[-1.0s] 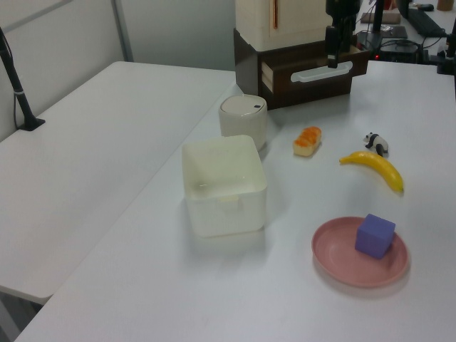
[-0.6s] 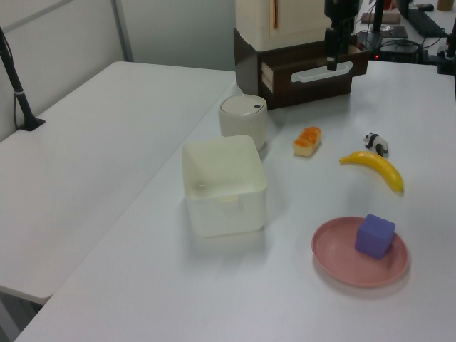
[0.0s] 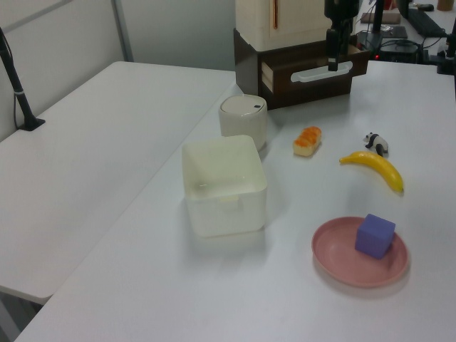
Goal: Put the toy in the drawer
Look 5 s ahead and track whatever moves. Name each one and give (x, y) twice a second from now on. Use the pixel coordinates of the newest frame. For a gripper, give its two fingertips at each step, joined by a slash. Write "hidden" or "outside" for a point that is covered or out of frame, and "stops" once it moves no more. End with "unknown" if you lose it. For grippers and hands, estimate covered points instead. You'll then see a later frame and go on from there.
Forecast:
panda toy: (376, 144) (376, 144) (376, 144) (376, 144) (376, 144) (380, 142) (377, 123) (356, 79) (333, 49) (319, 57) (313, 61)
gripper: (343, 54)/(333, 69) (343, 69)/(336, 85) (353, 93)/(345, 109) (385, 103)/(372, 117) (388, 123)/(373, 135) (380, 134)/(371, 141) (379, 131)/(373, 136) (350, 73)/(345, 77) (323, 35)/(321, 40) (321, 28)/(319, 43) (308, 53)/(300, 68)

